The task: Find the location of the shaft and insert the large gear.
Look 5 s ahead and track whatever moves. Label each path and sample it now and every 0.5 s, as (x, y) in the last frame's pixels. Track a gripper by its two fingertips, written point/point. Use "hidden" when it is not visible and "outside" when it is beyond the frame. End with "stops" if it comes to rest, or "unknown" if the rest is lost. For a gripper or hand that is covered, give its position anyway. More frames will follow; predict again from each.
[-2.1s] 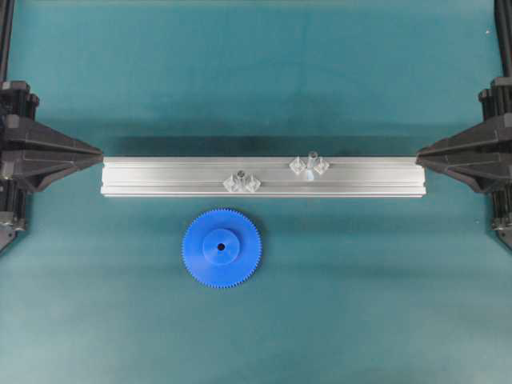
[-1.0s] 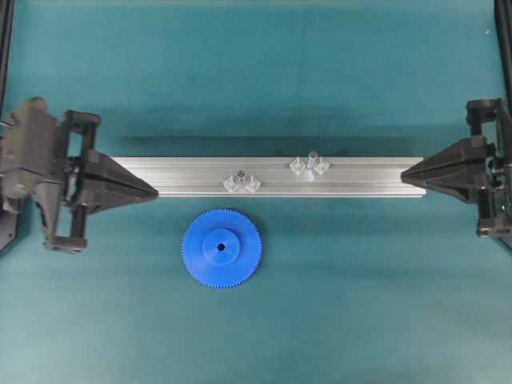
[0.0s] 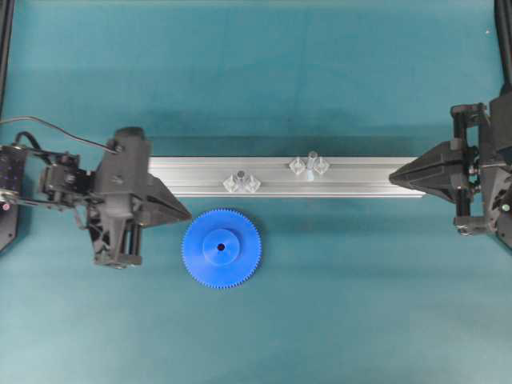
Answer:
left gripper: (192, 214)/(192, 219) (200, 223)/(200, 228) (212, 234)/(211, 239) (218, 241)/(217, 247) (219, 241)/(218, 249) (222, 235)/(218, 257) (225, 224)/(218, 269) (226, 223)/(218, 272) (226, 223)/(218, 272) (226, 224)/(218, 272) (224, 230)/(218, 266)

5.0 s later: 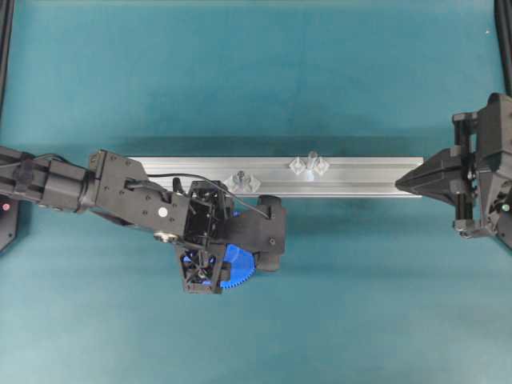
large blue gear: (222, 248) (222, 248) (228, 249) (240, 249) (264, 224) (284, 204) (303, 184) (309, 168) (315, 159) stops
left gripper: (224, 230)/(218, 266) (224, 230)/(218, 266) (231, 231)/(225, 267) (243, 231)/(237, 267) (266, 206)/(261, 243) (286, 185)/(282, 222) (304, 165)/(301, 202) (309, 150)/(309, 187) (314, 141)/(315, 178) stops
right gripper: (395, 182)/(395, 186) (395, 182)/(395, 186) (395, 182)/(395, 186) (397, 180)/(397, 185) (398, 179)/(398, 184) (404, 178)/(404, 183) (408, 178)/(408, 182) stops

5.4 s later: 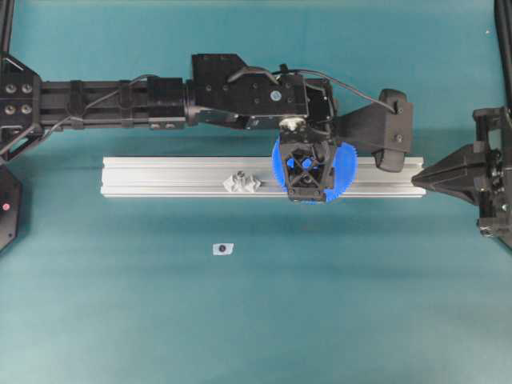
left gripper: (314, 143)/(314, 180) (313, 139)/(314, 176) (312, 135)/(313, 172) (312, 135)/(313, 172) (313, 137)/(314, 173) (312, 139)/(313, 176) (312, 142)/(311, 178) (311, 142)/(311, 181) (312, 139)/(312, 182) (312, 134)/(313, 179) (310, 128)/(312, 171)

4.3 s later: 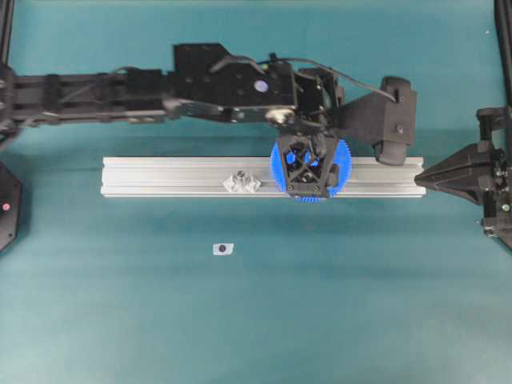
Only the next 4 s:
left gripper: (313, 137)/(313, 182) (311, 131)/(312, 174) (304, 128)/(306, 171) (293, 128)/(295, 171) (294, 129)/(296, 172) (304, 130)/(306, 173) (310, 131)/(312, 174) stops

